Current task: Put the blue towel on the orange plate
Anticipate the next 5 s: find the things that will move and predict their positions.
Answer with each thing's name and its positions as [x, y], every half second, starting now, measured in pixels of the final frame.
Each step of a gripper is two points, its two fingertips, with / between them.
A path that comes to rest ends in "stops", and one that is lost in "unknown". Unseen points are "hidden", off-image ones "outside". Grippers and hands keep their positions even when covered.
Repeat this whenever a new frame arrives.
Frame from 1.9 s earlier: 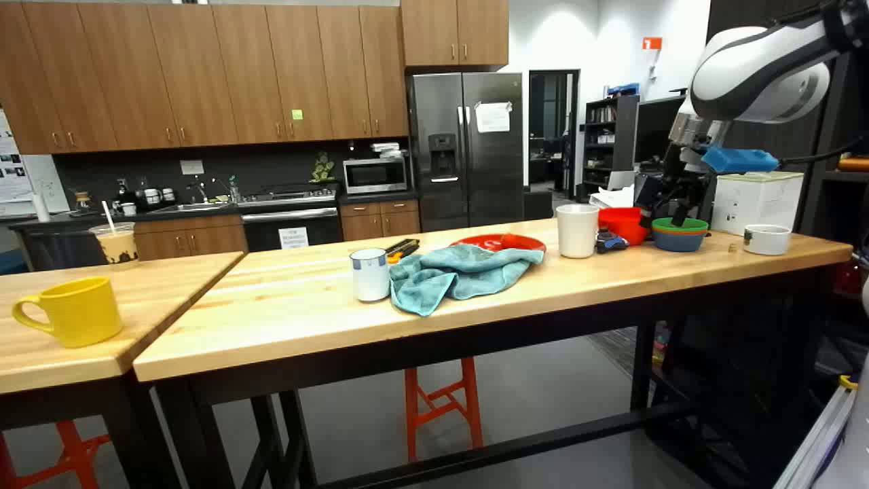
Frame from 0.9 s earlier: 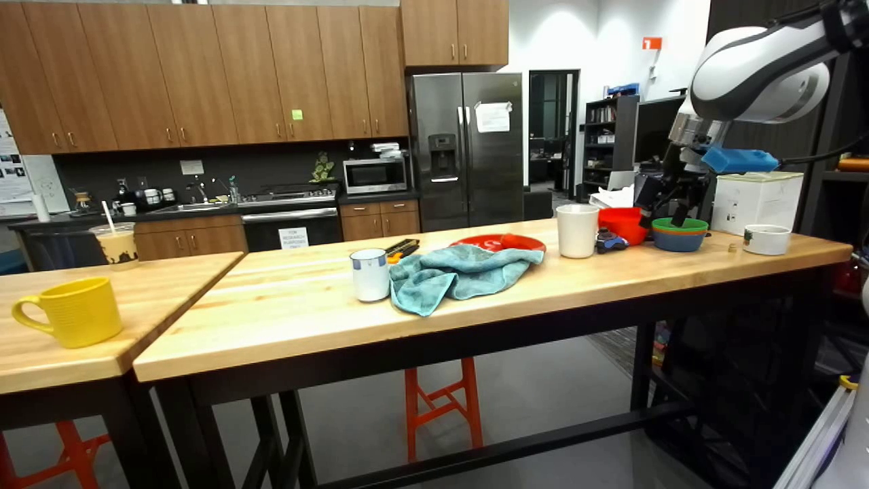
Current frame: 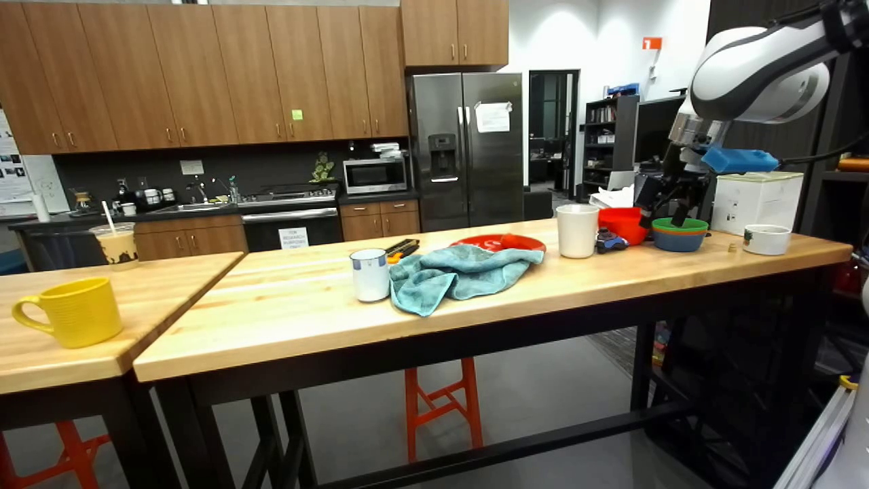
gripper: [674, 227]/[644, 229] [674, 227]/[644, 229] [674, 227]/[644, 229] [674, 227]/[644, 229] [674, 227]/[644, 229] [674, 227]/[644, 229] [672, 225]/[642, 227] [633, 195]/[606, 194] [593, 187]/[571, 183] [572, 207]/[554, 206] [591, 255]/[576, 265]

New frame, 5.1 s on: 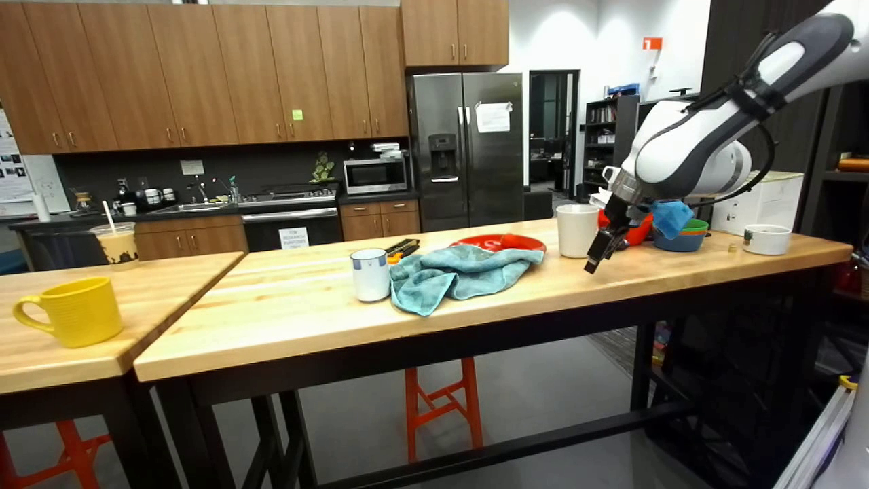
gripper: [603, 259]/[589, 272] [618, 260]/[603, 274] [585, 215]/[564, 217] [554, 202]/[530, 200] [538, 223]/[514, 225] [548, 227]/[528, 231] [549, 239]/[529, 244] [538, 244]/[518, 249] [543, 248]/[523, 255] [543, 253]/[523, 260] [540, 259]/[524, 265]

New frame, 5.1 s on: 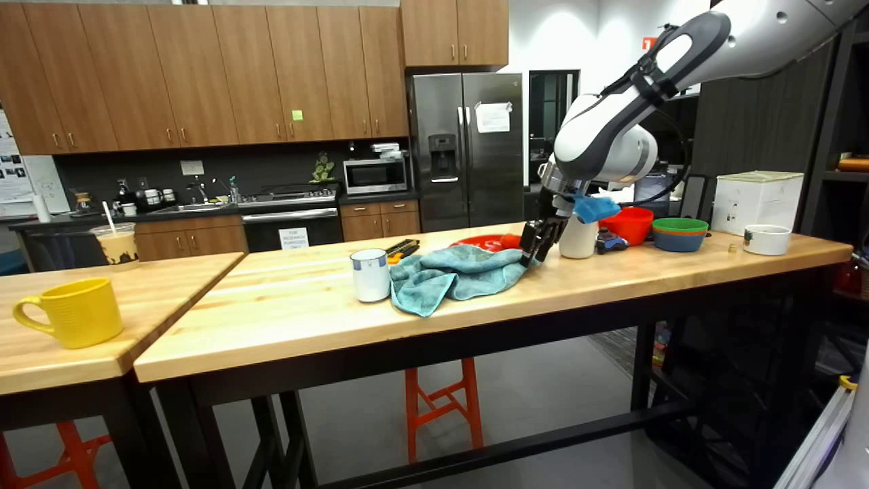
blue towel: [455, 276] [455, 276] [455, 273] [456, 268] [458, 262] [457, 260] [456, 258] [455, 256] [451, 263] stops
gripper: [539, 260]/[524, 266] [531, 265]/[528, 266] [523, 254]/[522, 254] [491, 213]/[491, 214] [467, 200]/[467, 200] [450, 172]/[450, 173] [460, 171]/[460, 171] [478, 184]/[477, 185] [482, 198]/[481, 199] [485, 198]/[476, 207] [485, 183]/[467, 192]

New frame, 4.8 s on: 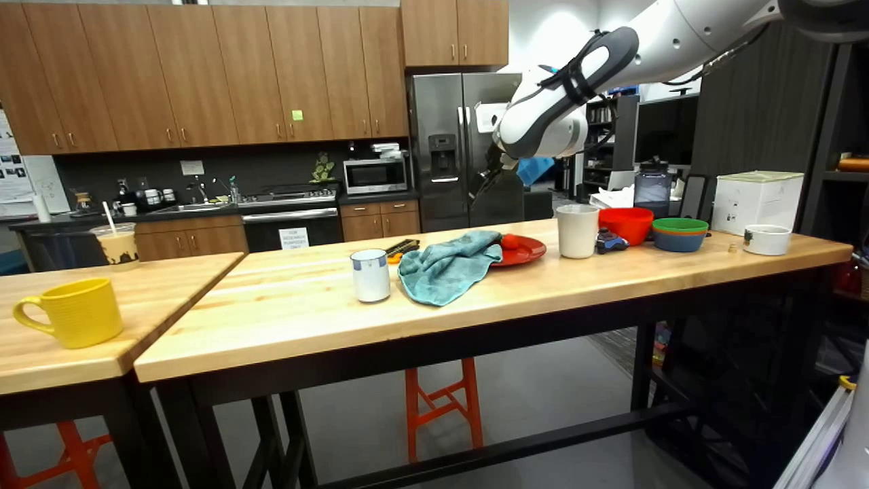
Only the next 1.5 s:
gripper: [484, 191]/[470, 202] [494, 173]/[472, 177] [517, 176]/[492, 176] [531, 187]/[504, 185]

